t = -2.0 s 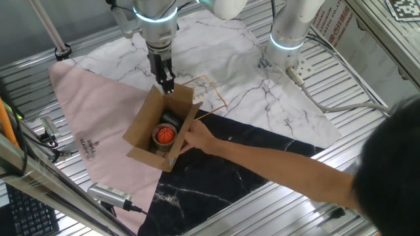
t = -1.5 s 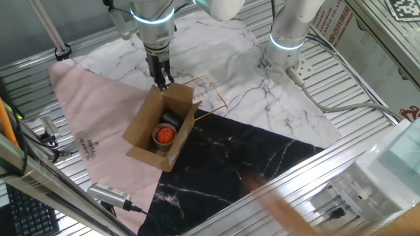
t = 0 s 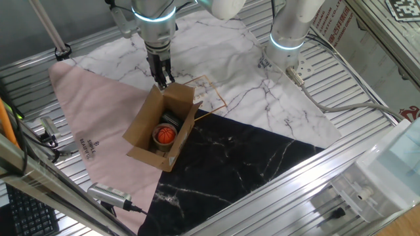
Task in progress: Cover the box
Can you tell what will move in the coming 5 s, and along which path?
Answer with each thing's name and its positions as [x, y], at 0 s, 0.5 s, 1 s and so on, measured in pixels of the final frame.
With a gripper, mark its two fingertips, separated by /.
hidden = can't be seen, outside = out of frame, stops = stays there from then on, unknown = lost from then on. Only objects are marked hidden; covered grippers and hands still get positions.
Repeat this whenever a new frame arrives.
gripper: [162, 88]/[162, 88] [161, 87]/[161, 87] [158, 72]/[158, 72] [158, 72]/[158, 72] [159, 72]/[159, 72] [163, 71]/[163, 71] [186, 68]/[186, 68] [184, 78]/[184, 78] [182, 82]/[182, 82] [178, 87]/[178, 87] [176, 93]/[176, 93]

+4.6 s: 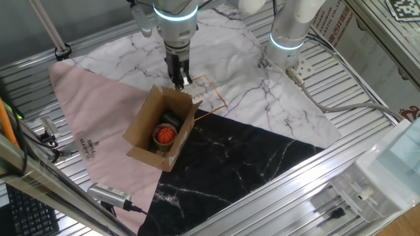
gripper: [178, 88]/[178, 88] [176, 93]/[176, 93] [174, 96]/[174, 96] [171, 109]/[171, 109] [170, 115]/[170, 115] [170, 116]/[170, 116] [169, 118]/[169, 118] [169, 118]/[169, 118] [169, 117]/[169, 117] [166, 119]/[166, 119] [154, 133]/[154, 133]

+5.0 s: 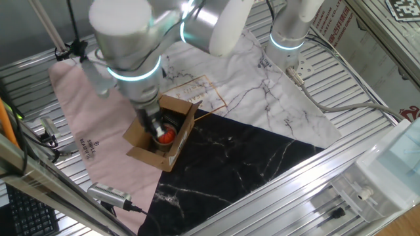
gripper: [154, 133]/[154, 133] [143, 146]/[143, 146] [137, 156]/[137, 156] [129, 165]/[129, 165] [126, 169]/[126, 169] [132, 171]/[132, 171] [134, 169]/[134, 169] [142, 157]/[142, 157] [142, 157]/[142, 157] [146, 150]/[146, 150] [153, 141]/[153, 141]

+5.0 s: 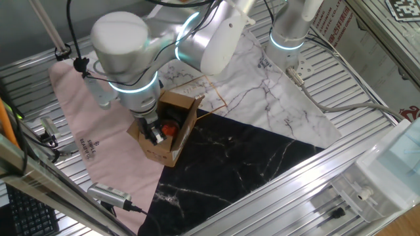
gripper: [153, 141]/[153, 141] [158, 135]/[158, 135] [159, 134]/[159, 134] [159, 139]/[159, 139] [158, 141]/[158, 141] [159, 142]/[159, 142] [160, 143]/[160, 143] [164, 138]/[164, 138] [165, 129]/[165, 129] [156, 114]/[156, 114] [141, 107]/[141, 107]

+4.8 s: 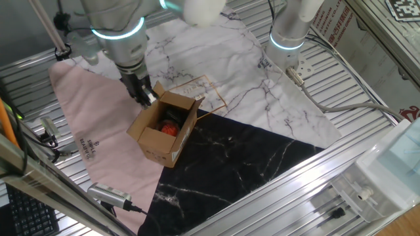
gripper: [145, 106]/[145, 106] [137, 108]/[137, 108] [133, 109]/[133, 109] [131, 110]/[131, 110] [136, 112]/[136, 112] [141, 114]/[141, 114] [146, 116]/[146, 116] [154, 120]/[154, 120] [157, 122]/[157, 122] [162, 120]/[162, 120] [163, 122]/[163, 122]

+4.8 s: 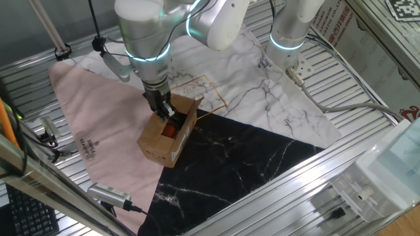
gripper: [163, 119]/[163, 119] [163, 121]/[163, 121] [163, 122]/[163, 122] [162, 122]/[162, 122] [165, 120]/[165, 120] [167, 118]/[167, 118] [173, 114]/[173, 114] [181, 108]/[181, 108] stops

